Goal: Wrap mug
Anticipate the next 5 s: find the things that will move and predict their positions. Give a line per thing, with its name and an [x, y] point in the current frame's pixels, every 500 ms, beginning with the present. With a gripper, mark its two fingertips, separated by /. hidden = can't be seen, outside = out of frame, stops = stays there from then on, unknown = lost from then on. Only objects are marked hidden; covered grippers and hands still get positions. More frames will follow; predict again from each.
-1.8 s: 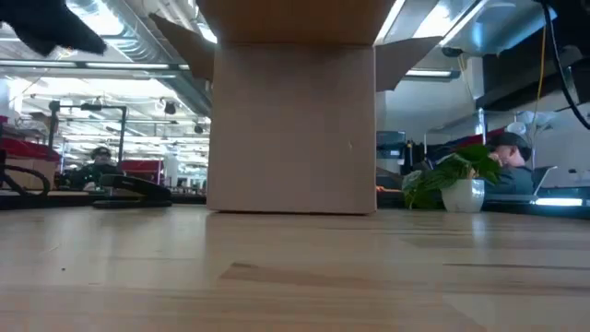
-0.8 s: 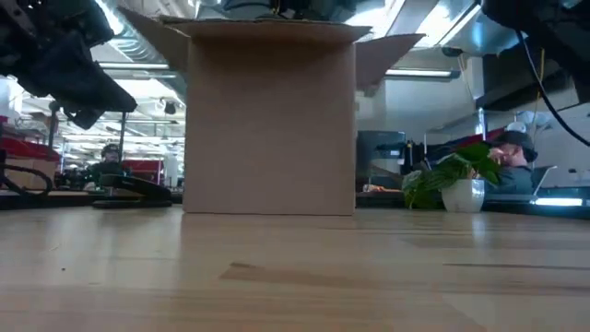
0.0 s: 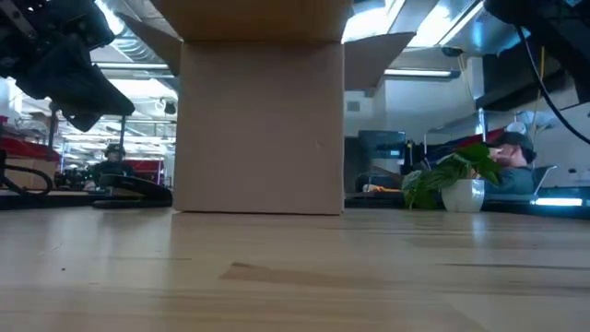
left gripper: [134, 106]/[130, 113] [132, 101]/[128, 106] [118, 54]/[114, 59] [109, 41]/[105, 46] [107, 44]/[103, 50] [115, 47]/[111, 53] [125, 51]/[121, 56] [125, 46]/[122, 51] [126, 41]/[123, 46] [131, 38]/[128, 42] [142, 37]/[140, 42]
right gripper: [232, 92]/[242, 97] [249, 60]/[258, 65] outside [318, 3]/[324, 7] [342, 28]/[348, 33] [376, 62]/[381, 68] [405, 86]/[409, 92] [427, 84]/[435, 96] [449, 81]/[460, 100] [463, 77]/[476, 102] [463, 70]/[476, 102]

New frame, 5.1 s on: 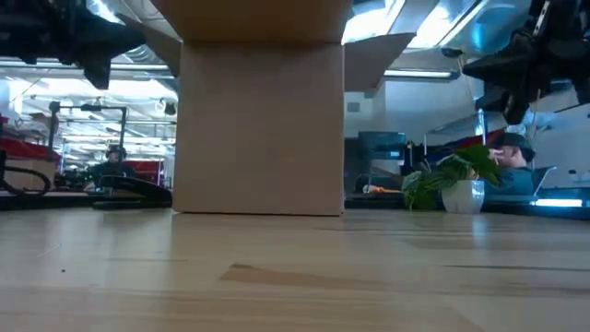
left gripper: [145, 37]/[142, 42] [146, 47]/[144, 53] [148, 57]/[145, 63] [149, 65]/[147, 71] stops
right gripper: [463, 69]/[476, 101] [463, 77]/[476, 102] [464, 86]/[477, 103] [464, 93]/[477, 104] [463, 96]/[476, 105] [461, 98]/[473, 105] [459, 99]/[468, 105] [458, 101]/[463, 105] stops

